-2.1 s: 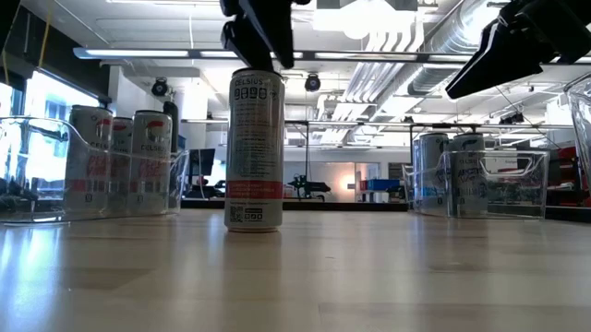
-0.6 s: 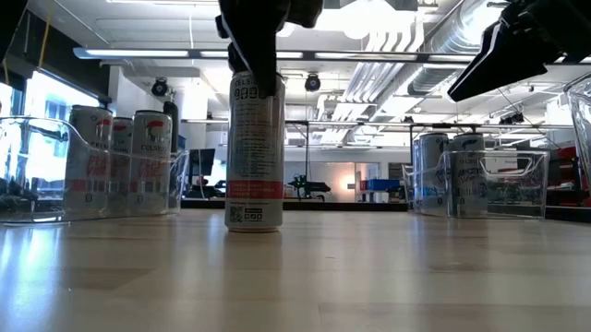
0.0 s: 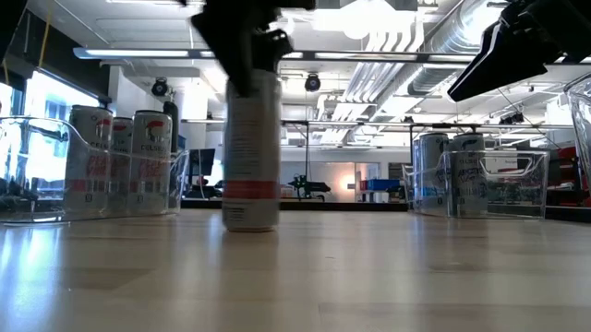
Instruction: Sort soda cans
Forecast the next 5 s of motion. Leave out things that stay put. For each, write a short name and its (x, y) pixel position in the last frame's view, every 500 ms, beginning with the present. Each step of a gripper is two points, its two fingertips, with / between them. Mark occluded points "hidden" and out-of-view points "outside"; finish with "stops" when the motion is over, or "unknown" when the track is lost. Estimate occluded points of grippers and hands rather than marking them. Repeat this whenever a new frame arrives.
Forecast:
white Celsius can with red band: (252, 150) (232, 145) (213, 140) (214, 132) (210, 149) (210, 154) (211, 154) (213, 154) (221, 154) (230, 154) (218, 156)
robot's left gripper: (262, 107)/(239, 99) (240, 106)/(190, 98) (242, 103)/(202, 92) (240, 94)/(212, 82) (222, 113)/(202, 106) (229, 120)/(211, 109) (227, 98)/(212, 82) (201, 97)/(229, 76) (196, 93)/(239, 73) (208, 114)/(255, 95) (192, 117)/(234, 102)

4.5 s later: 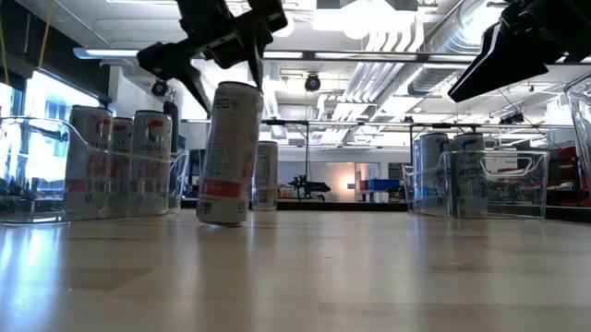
white Celsius can with red band: (230, 154) (218, 156) (207, 157) (202, 158) (197, 158) (192, 157) (187, 155) (182, 152) (156, 109) (155, 62) (142, 51)
robot's left gripper: (208, 114)/(255, 95) (192, 117)/(234, 102) (184, 101)/(222, 86) (189, 118)/(228, 108) (201, 123)/(226, 116) (200, 124)/(224, 116) (172, 124)/(202, 117) (175, 123)/(195, 115) (182, 59)/(154, 32) (180, 25)/(146, 14) (149, 28)/(120, 15)

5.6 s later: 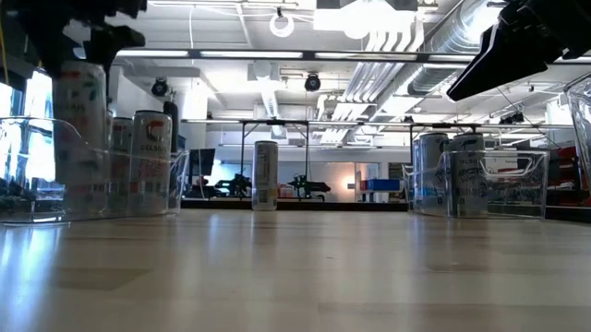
white Celsius can with red band: (81, 127) (107, 156) (120, 161) stops
robot's left gripper: (99, 87)/(62, 79) (120, 117)/(90, 114) (135, 125)/(109, 124) (151, 90)/(129, 86) (194, 22)/(189, 9) (243, 27)/(243, 14) (267, 58)/(275, 41) (260, 61)/(275, 51) (258, 99)/(275, 92) (263, 139)/(282, 140) (265, 152)/(283, 151)
robot's right gripper: (450, 97)/(448, 95) (449, 96)/(447, 94) (448, 94)/(446, 93) (417, 86)/(419, 89) (344, 35)/(350, 48) outside (368, 33)/(378, 55) (357, 42)/(366, 65) (346, 56)/(355, 79) stops

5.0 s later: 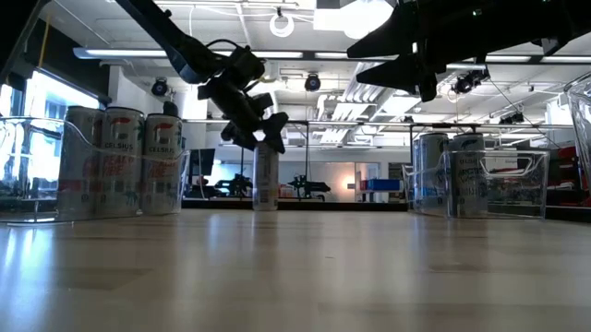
white Celsius can with yellow band: (266, 176) (277, 174) (301, 172) (315, 169) (329, 166) (344, 163) stops
robot's left gripper: (265, 152)/(283, 151) (279, 152)/(291, 151) (305, 146)/(316, 145) (335, 132)/(346, 128) (348, 122)/(359, 114) (347, 121)/(361, 110) (352, 94)/(365, 77) (339, 53)/(348, 33) (268, 64)/(280, 48) (238, 74)/(247, 66) (250, 72)/(255, 57)
robot's right gripper: (347, 54)/(355, 77) (350, 28)/(356, 55) outside/(356, 8) outside/(355, 8) outside/(356, 11) outside/(356, 12) outside/(356, 14) outside/(356, 21) (348, 43)/(356, 66) (323, 89)/(332, 111) (341, 42)/(344, 71)

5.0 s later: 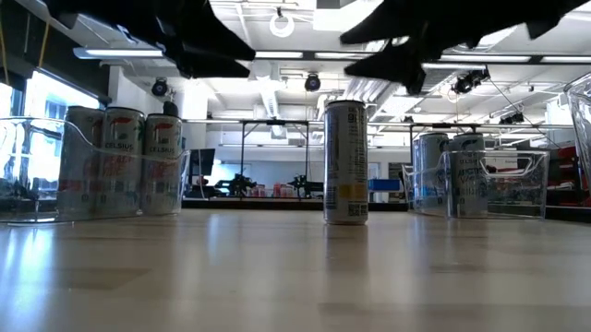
robot's left gripper: (250, 72)/(255, 57) (295, 70)/(301, 54) (305, 145)/(312, 140) (325, 181)/(326, 188) (310, 190)/(292, 194) (300, 193)/(298, 195) (299, 205)/(298, 207) (301, 199)/(301, 199) (317, 172)/(317, 172) (341, 164)/(341, 164) (327, 197)/(327, 197)
robot's right gripper: (341, 42)/(344, 71) (406, 16)/(398, 49) (411, 129)/(408, 145) (398, 150)/(400, 162) (415, 167)/(417, 177) (418, 171)/(422, 180) (409, 165)/(415, 175) (391, 181)/(392, 183) (377, 187)/(377, 187) (370, 192)/(370, 192) (396, 208)/(396, 208)

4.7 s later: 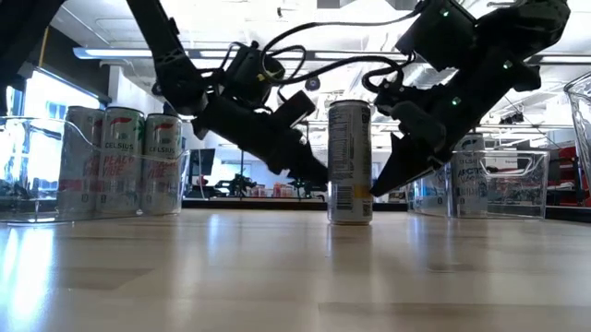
white Celsius can with yellow band: (350, 162) (360, 160) (370, 159) (380, 157) (380, 157) (380, 157) (380, 157) (399, 98) hidden hidden hidden
robot's left gripper: (339, 182)/(339, 182) (328, 193)/(328, 193) (345, 187)/(345, 187) (330, 198)/(330, 198) (321, 194)/(321, 194) (290, 153)/(290, 153) stops
robot's right gripper: (372, 194)/(372, 194) (414, 217)/(414, 217) (397, 207)/(397, 207) (449, 207)/(449, 207) (420, 100)/(422, 108) (371, 47)/(369, 70) (360, 102)/(359, 114) (363, 86)/(363, 97) outside outside outside

